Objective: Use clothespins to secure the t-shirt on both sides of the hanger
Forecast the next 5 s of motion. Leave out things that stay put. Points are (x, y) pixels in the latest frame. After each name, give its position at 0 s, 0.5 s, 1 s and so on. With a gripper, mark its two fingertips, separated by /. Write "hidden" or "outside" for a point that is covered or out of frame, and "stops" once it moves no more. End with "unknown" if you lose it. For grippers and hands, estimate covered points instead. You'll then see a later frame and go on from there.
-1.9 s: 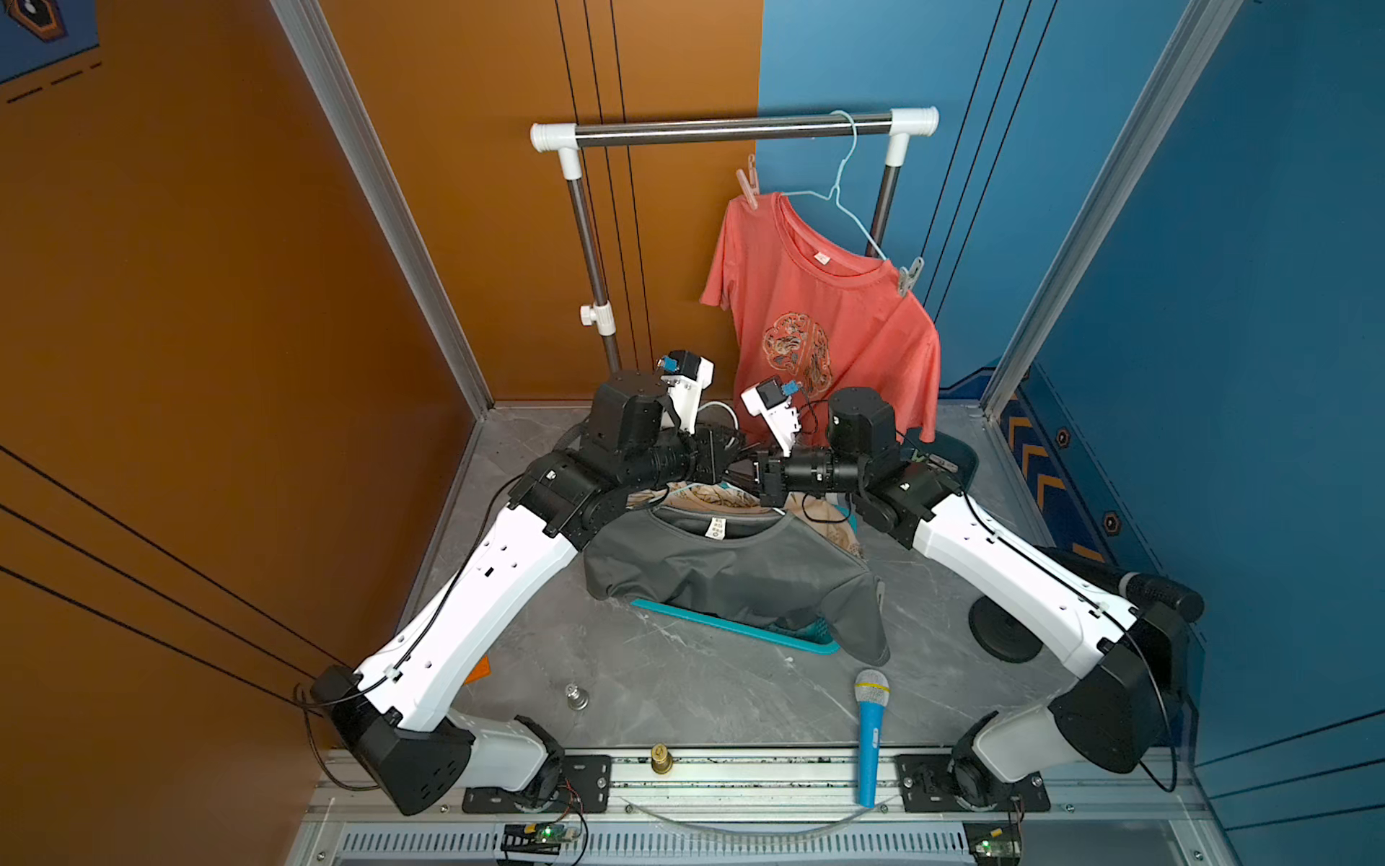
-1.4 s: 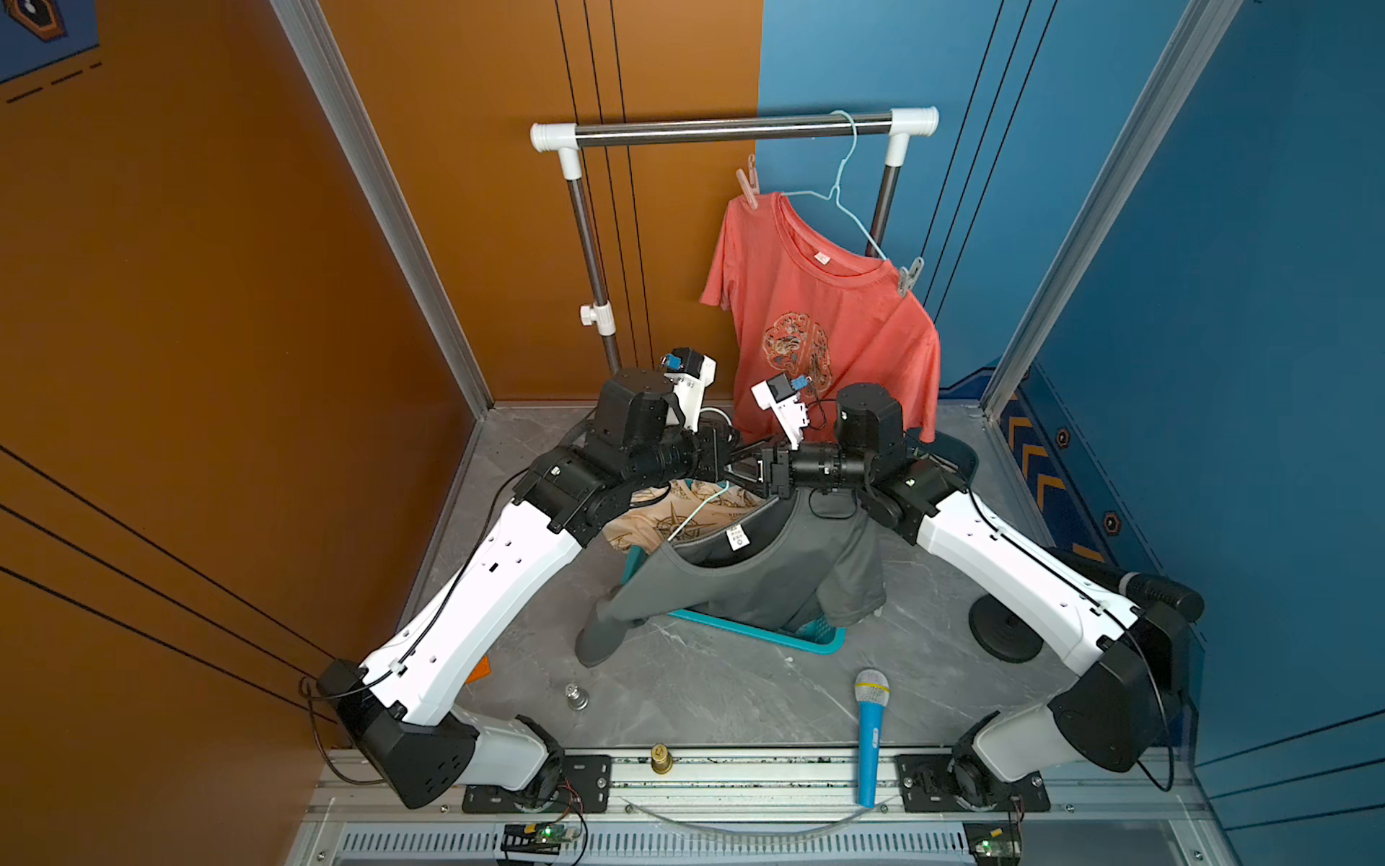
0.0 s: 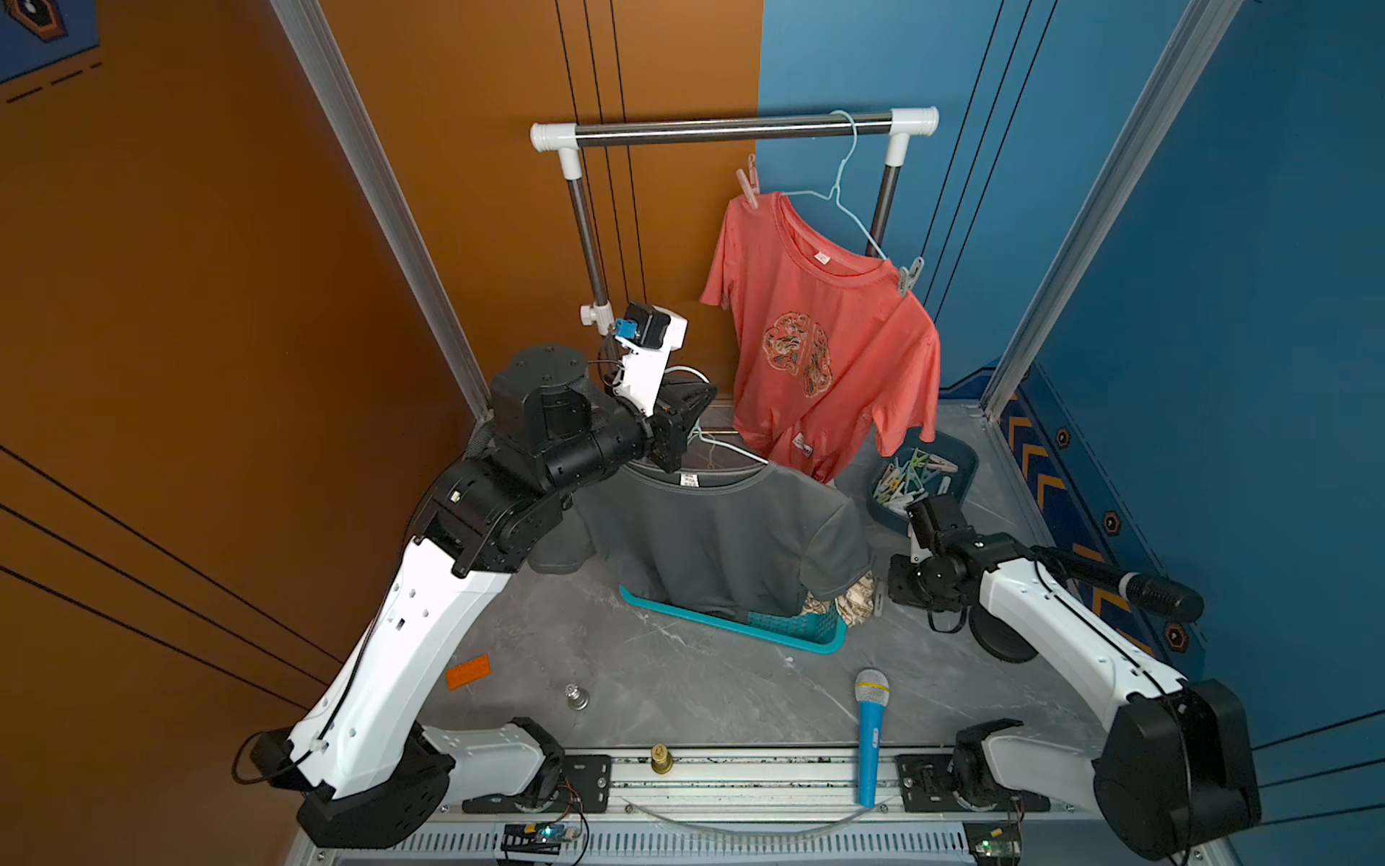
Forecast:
white clothespin: (883, 591) (881, 589) (881, 588) (881, 587) (881, 587) (881, 587) (881, 587) (881, 586) (898, 560) (885, 502) (823, 459)
robot's right gripper: (891, 591)/(908, 595) (876, 591)/(886, 594) (884, 577)/(899, 582) (881, 550)/(882, 551) (877, 547)/(878, 547) (905, 585)/(906, 585) (874, 573)/(907, 584) (879, 571)/(894, 575) (903, 546)/(912, 549) (890, 490)/(896, 489) (806, 459)/(809, 455)

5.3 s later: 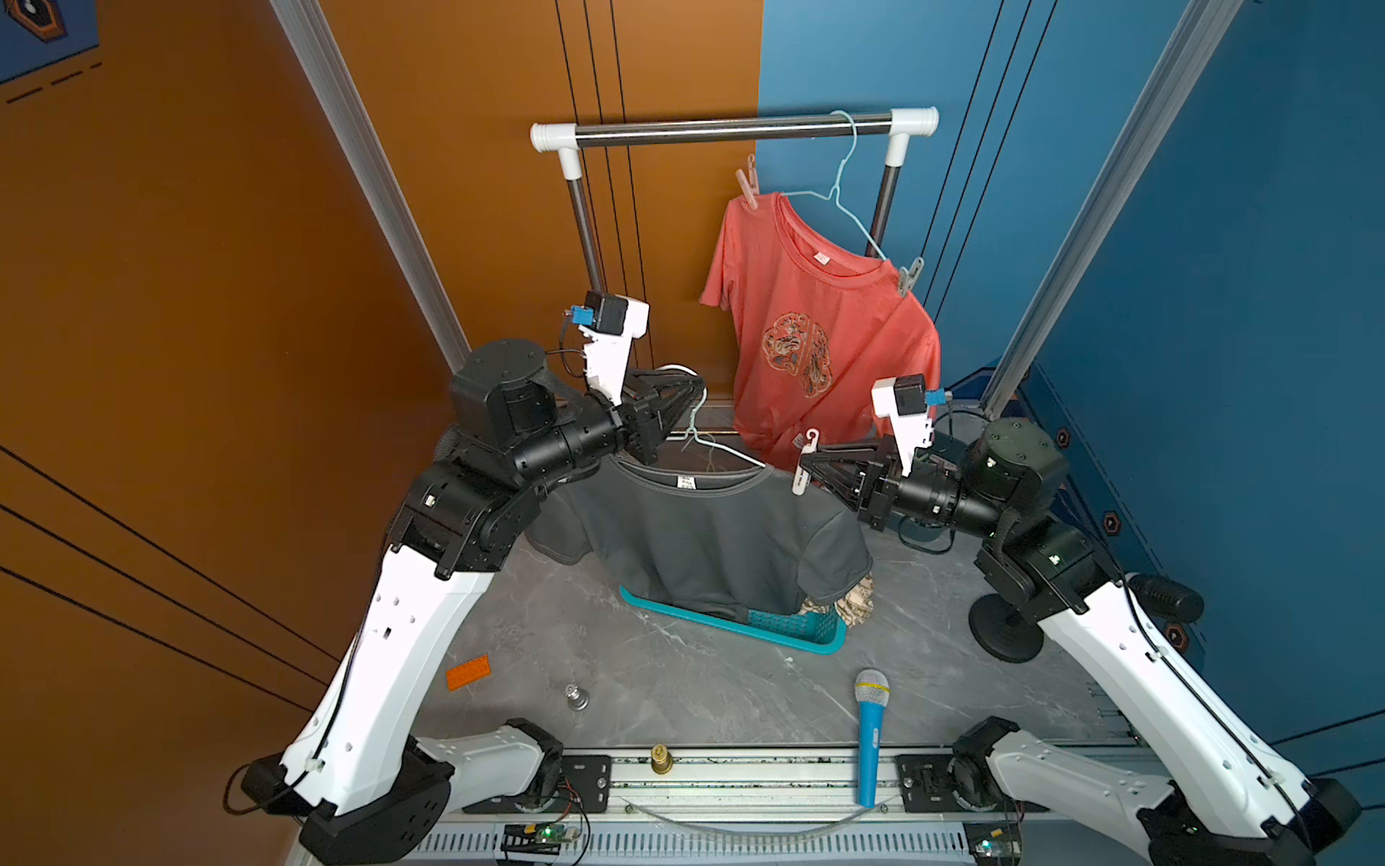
dark grey t-shirt: (699, 535) (703, 535) (713, 572) (708, 574) (711, 575) (713, 576) (714, 578) (714, 556) (728, 538) (725, 535) (717, 535)
white wire hanger: (690, 444) (695, 446) (705, 497) (704, 520) (705, 522) (707, 523) (709, 524) (703, 482) (701, 450) (700, 441) (698, 437)
white clothespin: (805, 461) (796, 459) (813, 482) (830, 496) (845, 495) (860, 494) (867, 492) (847, 479) (825, 450) (845, 439) (875, 433)
robot's left gripper: (696, 379)/(701, 382) (696, 377)/(701, 380) (690, 367)/(694, 368) (719, 432)/(768, 445) (743, 496)/(775, 511) (743, 498)/(762, 508) (749, 499)/(751, 500) (741, 434)/(743, 435) (726, 409)/(728, 410) (703, 388)/(706, 389) (706, 387)/(709, 389)
robot's right gripper: (802, 458)/(805, 453) (796, 455)/(798, 450) (811, 480)/(814, 474) (831, 497)/(834, 493) (860, 490)/(864, 487) (863, 489)/(866, 488) (865, 488)/(868, 486) (845, 485)/(848, 482) (834, 425)/(837, 420) (816, 441)/(819, 436) (875, 432)/(881, 428)

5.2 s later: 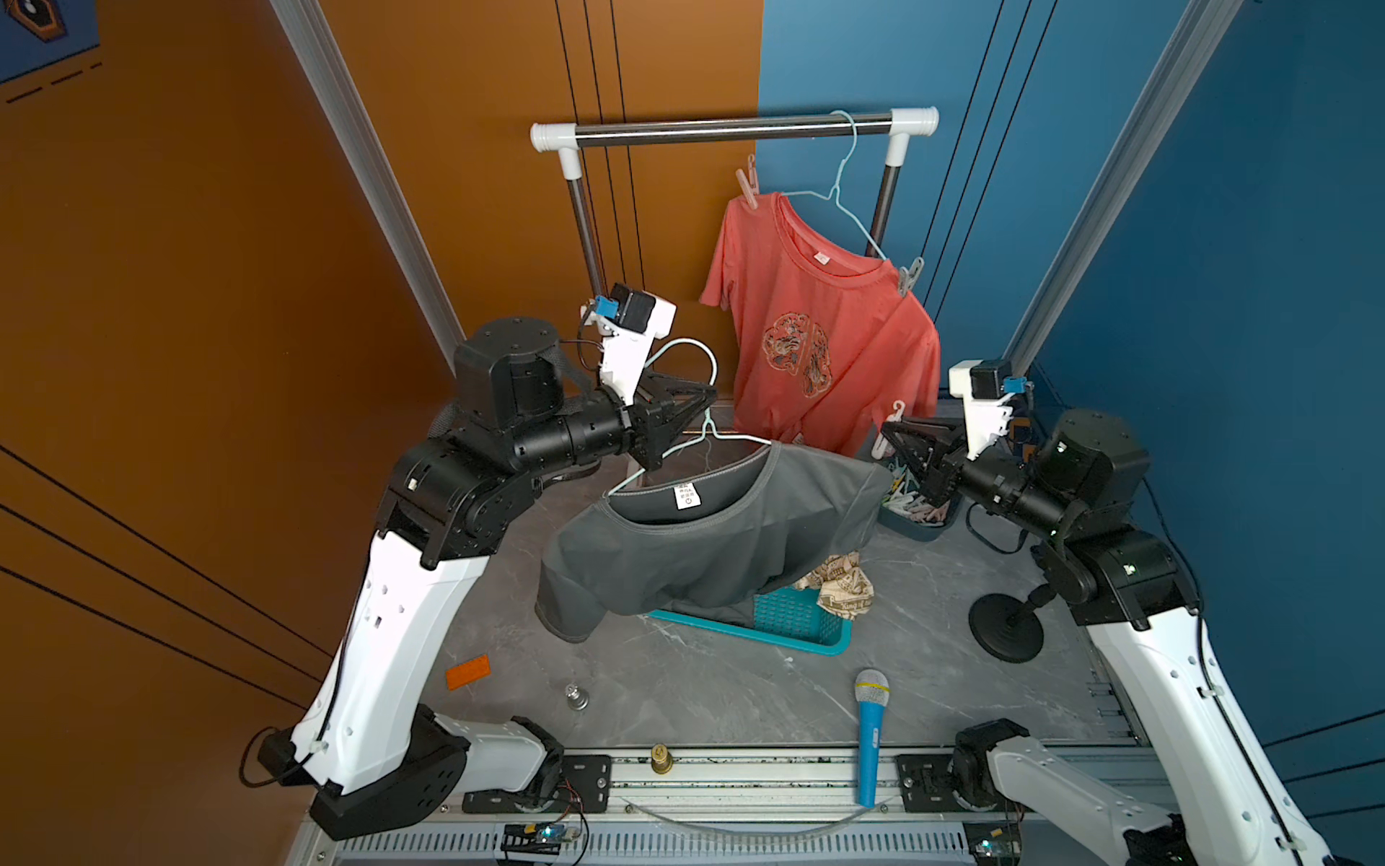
white clothespin: (887, 431) (871, 436) (856, 441) (849, 457) (850, 447) (836, 443) (817, 442) (799, 442) stops
robot's left gripper: (713, 392)/(714, 393) (723, 398)/(725, 399) (724, 398)/(725, 400) (723, 394)/(725, 395) (713, 379)/(715, 380) (683, 382)/(686, 383) (688, 406)/(690, 407) (688, 409)/(690, 410) (697, 409)/(699, 410) (697, 406)/(699, 407) (687, 404)/(689, 406)
robot's right gripper: (885, 426)/(891, 422) (863, 403)/(866, 397) (850, 433)/(851, 427) (848, 455)/(849, 449) (856, 462)/(871, 436) (940, 459)/(974, 466) (943, 493)/(948, 495) (895, 472)/(905, 477) (892, 473)/(901, 477) (908, 472)/(911, 474) (933, 501)/(934, 502)

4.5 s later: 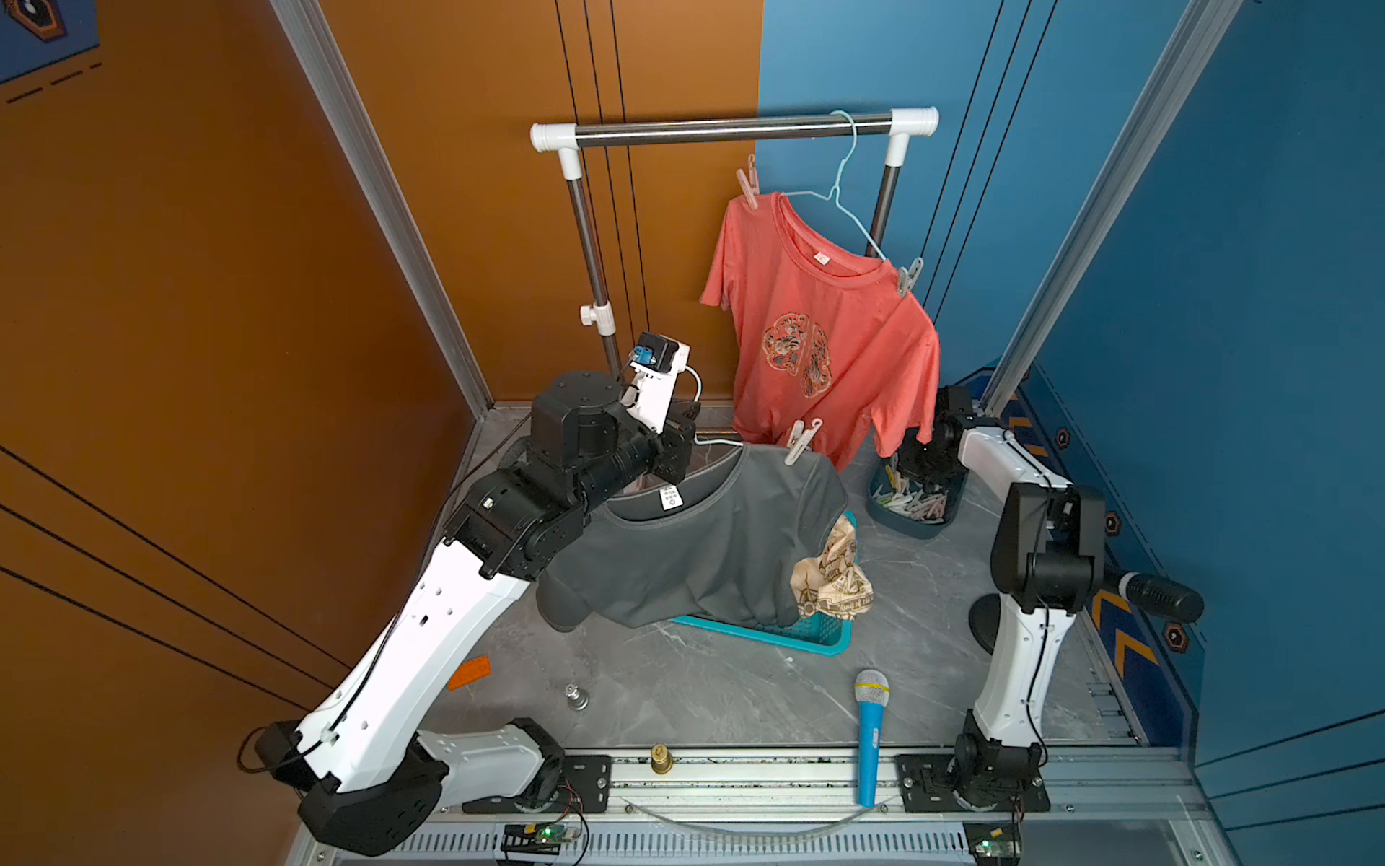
dark grey t-shirt: (695, 541) (693, 537) (695, 538) (697, 539) (700, 540) (701, 541) (694, 536) (681, 527) (678, 507) (708, 469) (718, 512)
white wire hanger: (682, 448) (678, 446) (679, 449) (680, 450) (684, 451) (686, 452) (673, 448) (651, 439) (639, 419) (663, 379) (677, 442)
white clothespin: (803, 442) (803, 438) (805, 440) (808, 442) (809, 443) (809, 444) (788, 424) (753, 392) (734, 348) (766, 290) (745, 351)
pink clothespin: (920, 489) (923, 507) (915, 565) (908, 609) (906, 606) (907, 610) (912, 599) (921, 580) (928, 565) (928, 563) (906, 557)
robot's left gripper: (697, 406)/(699, 407) (687, 404)/(689, 406) (688, 408)/(690, 409) (689, 410)/(691, 410) (694, 410)/(696, 412) (696, 411)/(698, 412) (693, 409)/(695, 410) (650, 396)/(652, 396) (630, 351)/(633, 351) (669, 319)/(672, 319) (672, 378)/(674, 377)
robot's right gripper: (908, 472)/(911, 474) (933, 501)/(934, 502) (924, 599)/(925, 599) (911, 604)/(924, 610) (903, 592)/(933, 608) (900, 600)/(920, 611) (902, 595)/(916, 603) (925, 563)/(932, 567) (936, 545)/(941, 547) (939, 548)/(945, 550) (924, 542)/(929, 544)

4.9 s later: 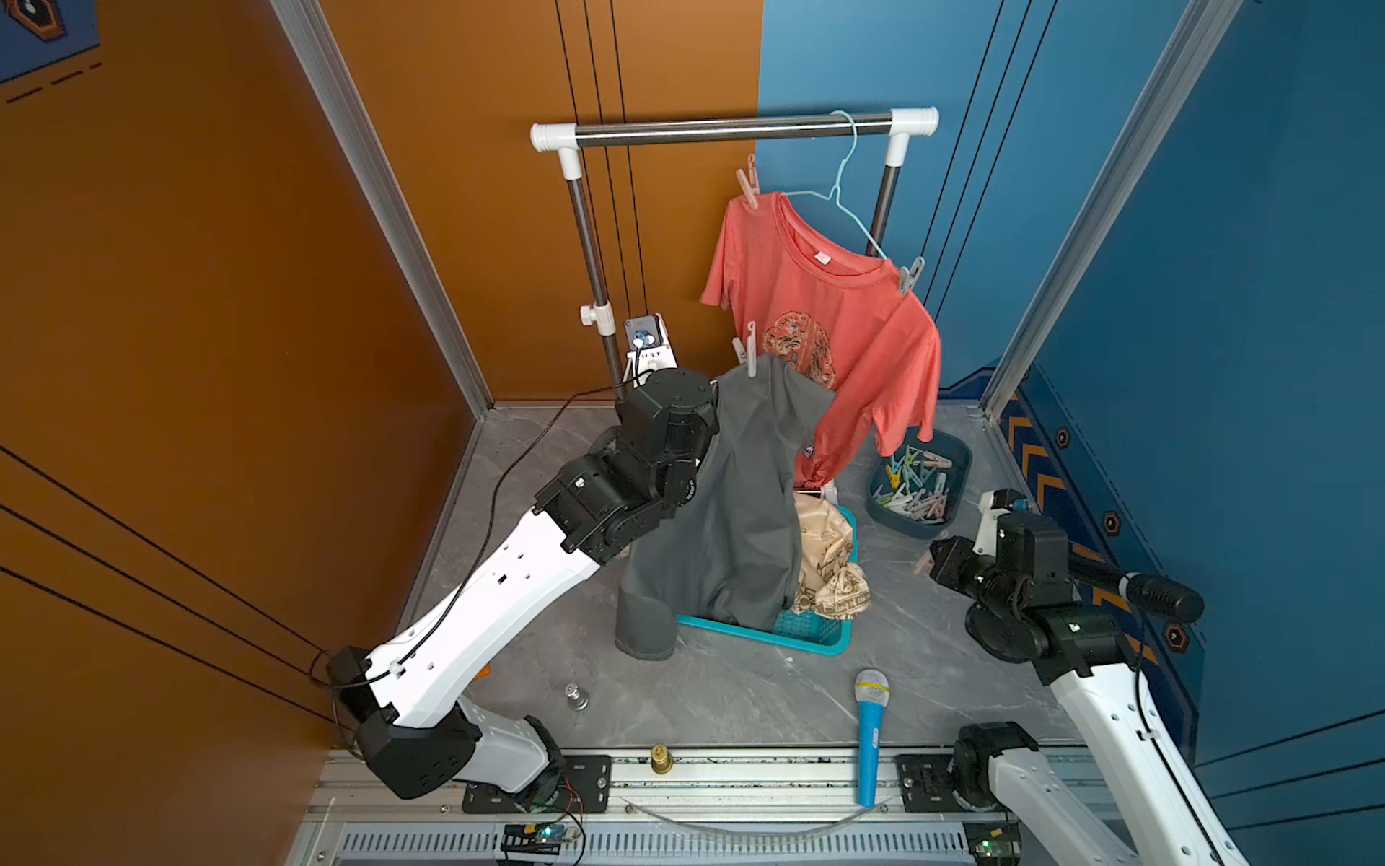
dark grey t-shirt: (719, 509) (715, 527) (711, 541) (708, 539) (708, 539) (710, 538) (721, 537) (740, 537) (740, 535) (738, 537) (721, 550)
white wire hanger: (675, 439) (685, 450) (692, 458) (688, 455) (687, 455) (689, 455) (699, 452) (714, 448) (719, 446) (716, 444) (706, 465)
white clothespin: (747, 349) (741, 363) (735, 373) (731, 366) (729, 366) (735, 374) (760, 381) (796, 383) (801, 381) (805, 385) (824, 442)
pink clothespin: (924, 563) (834, 535) (749, 514) (696, 518) (684, 520) (669, 532) (666, 538) (673, 537) (656, 543) (647, 543) (599, 548)
robot's left gripper: (672, 370)/(674, 369) (677, 398)/(679, 397) (674, 404)/(677, 403) (669, 397)/(671, 396) (667, 398)/(669, 397) (671, 401)/(673, 400) (659, 399)/(662, 398) (702, 398)/(705, 397) (708, 395)/(710, 394) (710, 393)/(712, 393) (711, 419)/(713, 420)
robot's right gripper: (933, 546)/(939, 549) (855, 516)/(861, 516) (745, 504)/(752, 502) (695, 515)/(701, 513) (683, 522)/(689, 520) (665, 533)/(694, 521) (755, 497)/(773, 488) (689, 532)/(690, 532) (663, 536)/(663, 535) (719, 500)/(719, 499) (830, 482)/(864, 467)

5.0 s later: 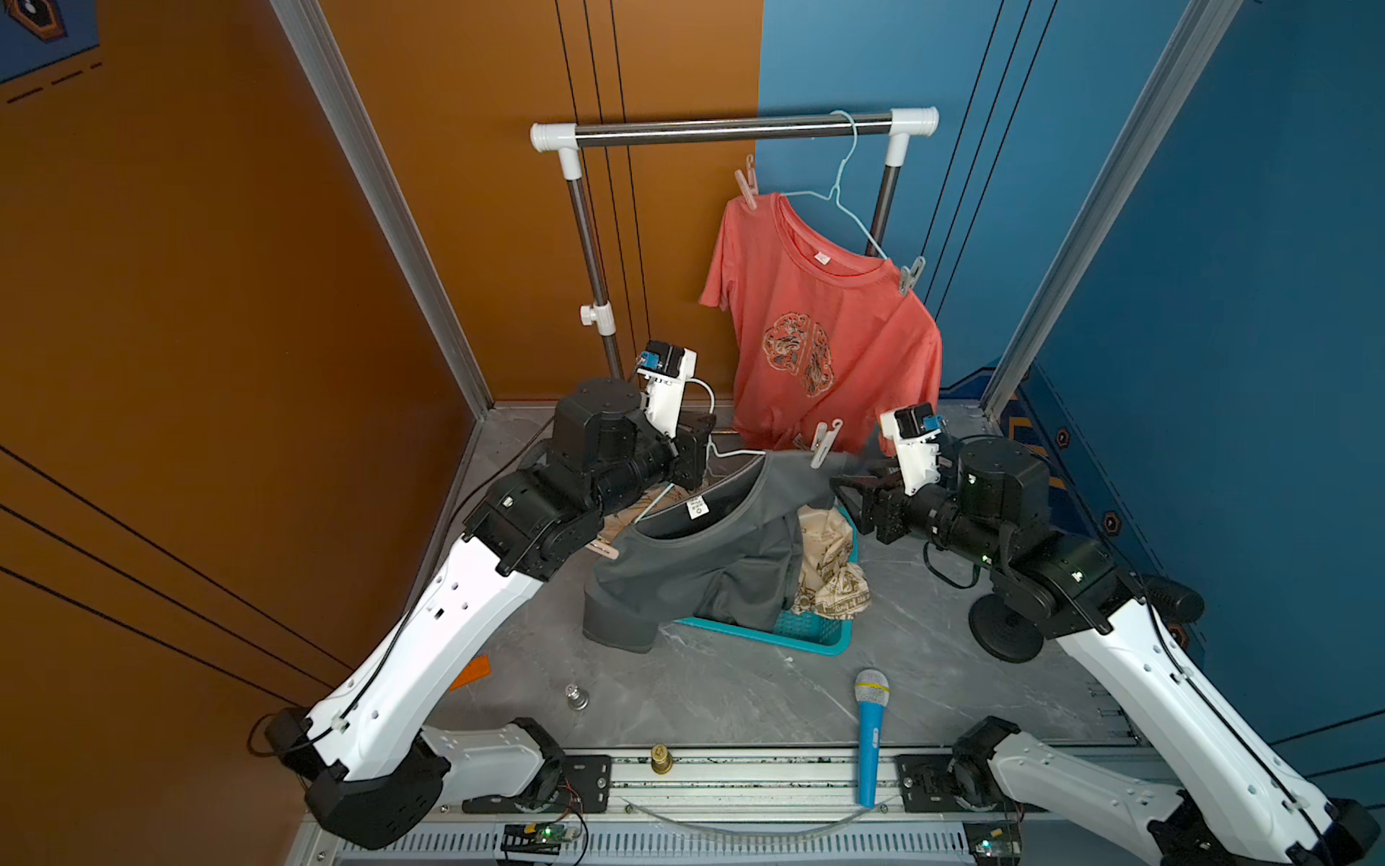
dark grey t-shirt: (721, 550) (719, 554) (705, 542) (705, 536) (712, 535) (724, 546) (735, 556) (751, 563) (769, 568) (784, 572) (787, 572)
white wire hanger: (706, 465) (692, 485) (677, 461) (671, 448) (687, 440) (711, 453) (735, 467) (751, 469) (762, 463) (772, 460) (778, 464)
white clothespin: (824, 442) (822, 487) (823, 462) (830, 448) (848, 443) (866, 473) (884, 503) (899, 527) (912, 546) (924, 561) (937, 559)
pink clothespin: (599, 548) (571, 546) (554, 530) (549, 517) (567, 505) (587, 507) (607, 510) (622, 492) (635, 460) (646, 438) (649, 451)
robot's left gripper: (711, 419)/(713, 420) (704, 441)/(706, 443) (686, 421)/(688, 422) (663, 400)/(665, 401) (685, 397)/(687, 398) (733, 421)/(735, 422) (752, 432)/(754, 434) (761, 425)/(763, 426) (749, 400)/(785, 434) (562, 393)/(634, 403) (587, 428)/(618, 405)
robot's right gripper: (830, 482)/(864, 467) (847, 519)/(880, 491) (852, 522)/(866, 511) (890, 508)/(891, 508) (906, 488)/(935, 478) (821, 478)/(839, 453) (734, 472)/(748, 452) (745, 443)/(753, 434) (742, 441)/(743, 440) (764, 442)/(765, 441) (775, 454)/(775, 453)

